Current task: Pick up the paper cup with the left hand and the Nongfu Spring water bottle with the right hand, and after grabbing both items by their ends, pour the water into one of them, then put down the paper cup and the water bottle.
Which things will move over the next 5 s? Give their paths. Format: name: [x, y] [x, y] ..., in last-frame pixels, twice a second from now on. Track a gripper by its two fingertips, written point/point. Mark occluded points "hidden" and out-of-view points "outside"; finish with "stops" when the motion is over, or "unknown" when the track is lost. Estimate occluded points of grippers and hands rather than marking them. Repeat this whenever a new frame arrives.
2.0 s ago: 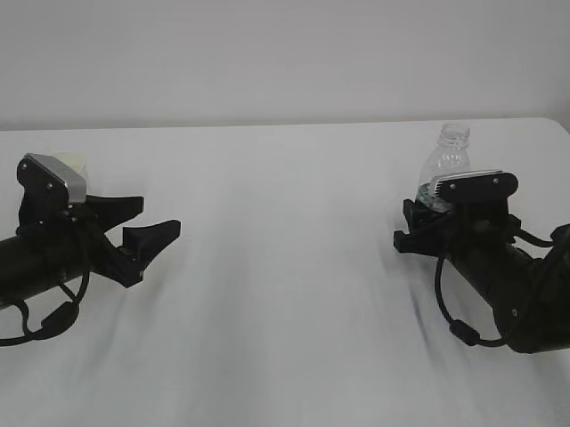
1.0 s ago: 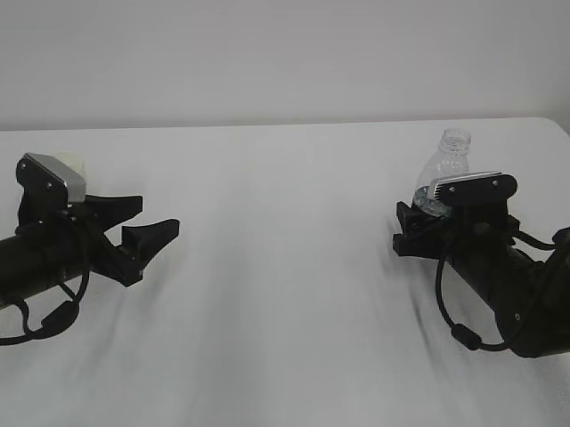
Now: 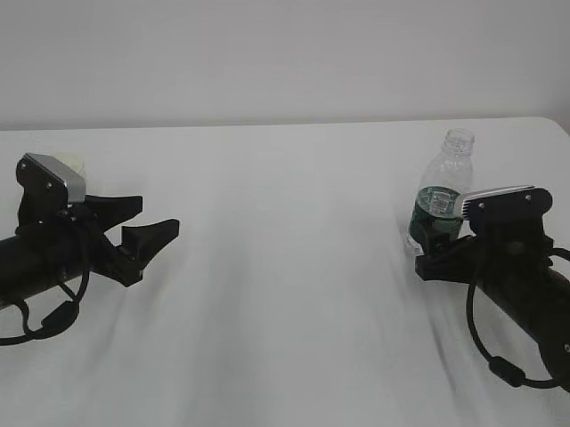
robot's left gripper: [148, 204]/[177, 222] [109, 205]/[144, 215] [54, 203]/[95, 209] [13, 198]/[58, 202] outside outside outside outside stops
robot's right gripper: [421, 229]/[469, 220] [438, 236]/[487, 227] [448, 234]/[500, 225] [469, 233]/[524, 223] [489, 205]/[548, 196] [507, 186]/[568, 177] [537, 129]/outside [561, 131]/outside outside outside outside

